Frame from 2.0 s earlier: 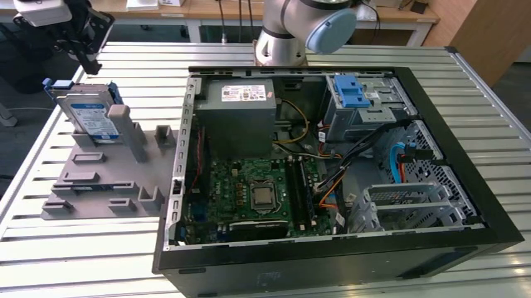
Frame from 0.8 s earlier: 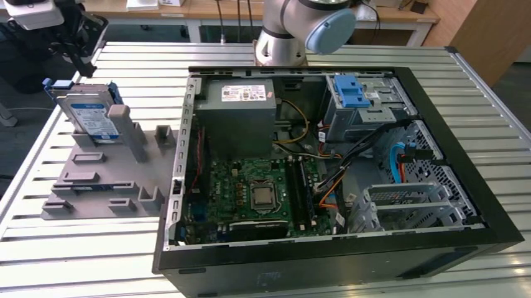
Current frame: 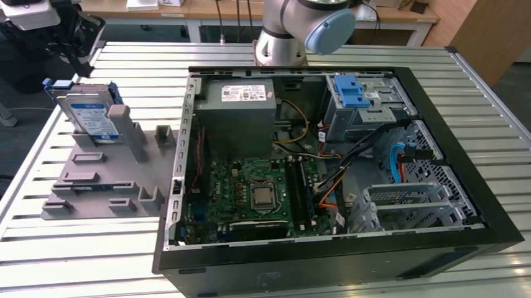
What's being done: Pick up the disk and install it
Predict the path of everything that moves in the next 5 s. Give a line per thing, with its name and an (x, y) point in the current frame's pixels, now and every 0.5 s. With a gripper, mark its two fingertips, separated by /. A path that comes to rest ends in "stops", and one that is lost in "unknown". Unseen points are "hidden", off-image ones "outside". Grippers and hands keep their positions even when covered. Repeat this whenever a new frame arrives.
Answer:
gripper: (88, 75)/(88, 75) (85, 75)/(85, 75) (82, 76)/(82, 76) (80, 76)/(80, 76) (79, 77)/(78, 77) (76, 77)/(75, 77) (72, 77)/(72, 77) (69, 77)/(69, 77) (66, 77)/(66, 77) stops

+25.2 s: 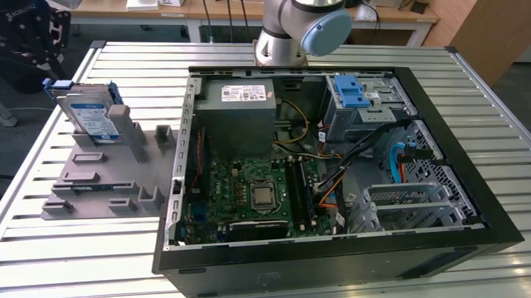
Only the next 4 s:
gripper: (62, 78)/(61, 79) (62, 79)/(61, 79) (62, 79)/(62, 80) (62, 80)/(62, 80) (62, 80)/(62, 81) (63, 79)/(61, 82) (66, 75)/(57, 86) (67, 72)/(55, 88) (66, 73)/(55, 89)

